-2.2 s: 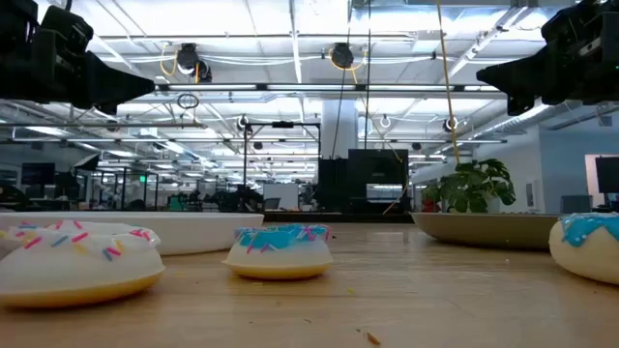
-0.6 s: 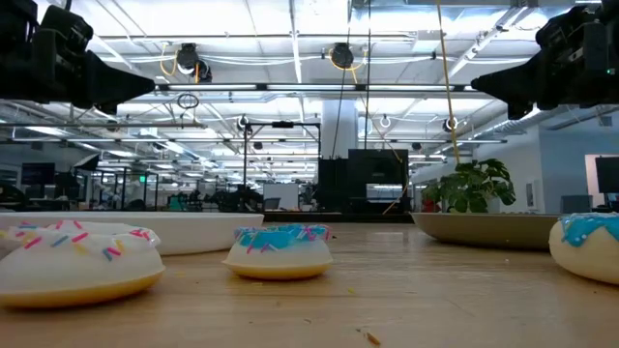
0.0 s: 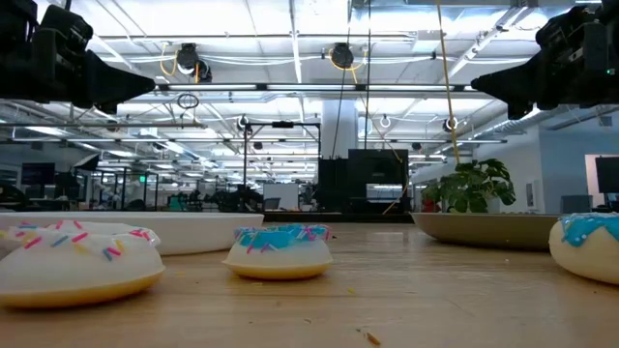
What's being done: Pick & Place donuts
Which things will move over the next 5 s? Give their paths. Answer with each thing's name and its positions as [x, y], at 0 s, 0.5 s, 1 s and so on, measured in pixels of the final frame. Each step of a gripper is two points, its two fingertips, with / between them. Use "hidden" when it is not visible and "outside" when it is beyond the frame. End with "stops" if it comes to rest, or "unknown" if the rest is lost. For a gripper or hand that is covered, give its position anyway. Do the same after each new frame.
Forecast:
robot's left gripper: [158, 85]/[158, 84] [158, 85]/[158, 84] [158, 85]/[158, 84] [158, 84]/[158, 84] [158, 74]/[158, 74] [155, 51]/[155, 51] [174, 70]/[174, 69] [42, 67]/[42, 67] outside outside outside

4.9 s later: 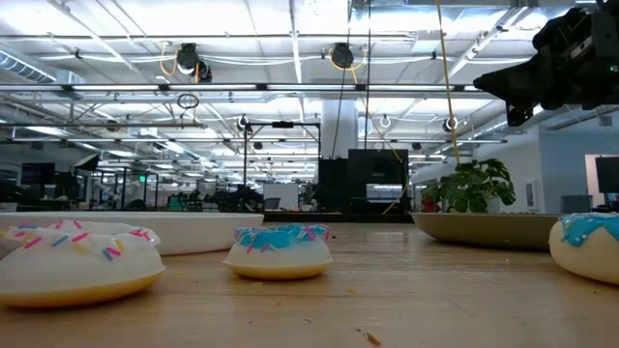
white donut with dark topping: hidden hidden hidden hidden hidden [0, 71] [34, 59] [49, 66] [120, 97] [186, 125] [182, 164]
robot's left gripper: outside outside outside outside outside [2, 98]/outside [58, 87]/[25, 61] [59, 87]/[27, 62] [148, 120]/[133, 105] [198, 148]/[187, 140] [194, 181]/[181, 177]

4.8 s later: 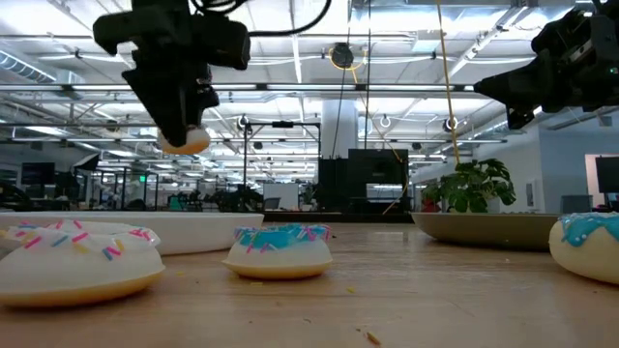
white donut with dark topping: [184, 139] [178, 202] [175, 223] stops
robot's left gripper: [199, 162]/[187, 156] [186, 221]/[170, 223] [185, 228]/[160, 231] [196, 196]/[162, 195] [181, 92]/[159, 76] [113, 55]/[113, 55] outside outside outside outside outside

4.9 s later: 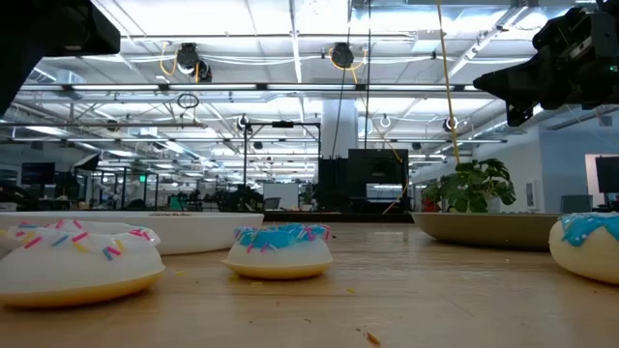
donut with red icing: hidden hidden hidden hidden hidden hidden hidden hidden hidden [82, 22] [152, 78]
robot's left gripper: outside outside outside outside outside outside outside outside outside [91, 46]/[73, 33] [187, 92]/[179, 85]

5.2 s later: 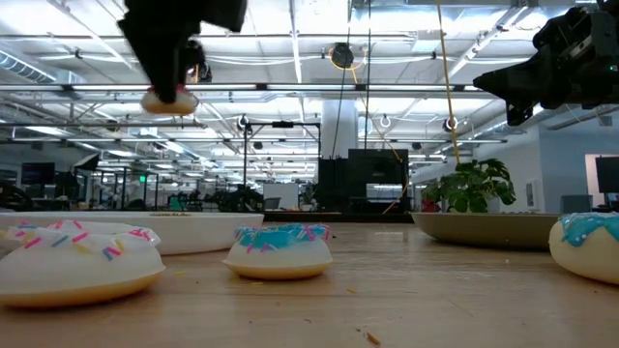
donut with red icing: [169, 100] [99, 164] [103, 173] [94, 197] [82, 223] stops
robot's left gripper: [177, 119]/[170, 114] [110, 180]/[95, 178] [127, 179]/[114, 177] [109, 213]/[74, 213] [120, 215]/[59, 217] [168, 71]/[136, 32] [125, 41]/[123, 40] [153, 55]/[153, 55] [180, 69]/[177, 68] [175, 59]/[175, 59] [227, 20]/[210, 5]

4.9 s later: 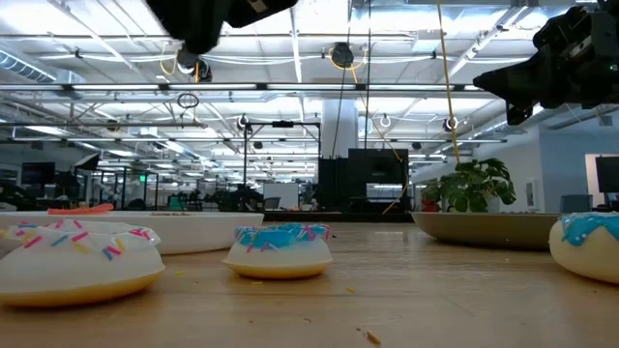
white donut with colorful sprinkles: [75, 264] [75, 264] [75, 264] [75, 264] [75, 264] [91, 262] [99, 167] hidden hidden [237, 55] [213, 138]
robot's left gripper: [212, 42]/[195, 30] [172, 58]/[171, 57] [188, 115]/[113, 91] [150, 190]/outside [177, 245]/outside [162, 294]/outside [137, 231]/[59, 232] outside outside [253, 45]/[239, 30] [228, 173]/[213, 168]

